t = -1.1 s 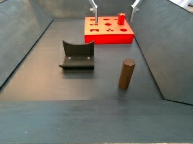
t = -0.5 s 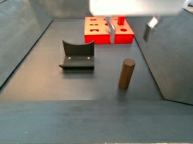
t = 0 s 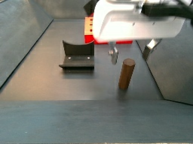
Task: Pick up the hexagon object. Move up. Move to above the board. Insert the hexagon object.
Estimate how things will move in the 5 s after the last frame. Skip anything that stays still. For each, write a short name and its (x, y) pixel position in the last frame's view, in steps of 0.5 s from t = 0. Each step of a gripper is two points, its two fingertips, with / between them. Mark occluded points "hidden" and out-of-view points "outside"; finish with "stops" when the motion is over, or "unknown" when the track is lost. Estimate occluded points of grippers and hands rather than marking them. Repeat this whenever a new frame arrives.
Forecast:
brown hexagonal peg: (126, 74) (126, 74) (125, 74) (124, 74) (123, 69) (126, 57) (128, 41) (135, 19) (138, 0) (133, 0) hidden
gripper: (116, 62)/(143, 59) (114, 75)/(140, 71) (121, 73)/(132, 71) (120, 74)/(132, 72) (119, 69)/(131, 67) (121, 57)/(134, 55) (125, 36)/(139, 36) (131, 14)/(146, 15) outside outside outside

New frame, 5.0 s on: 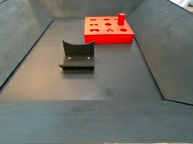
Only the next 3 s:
brown hexagonal peg: hidden hidden hidden hidden hidden (125, 8) (125, 17)
gripper: outside outside outside outside outside (121, 3)/(130, 3) (122, 13)/(130, 13)

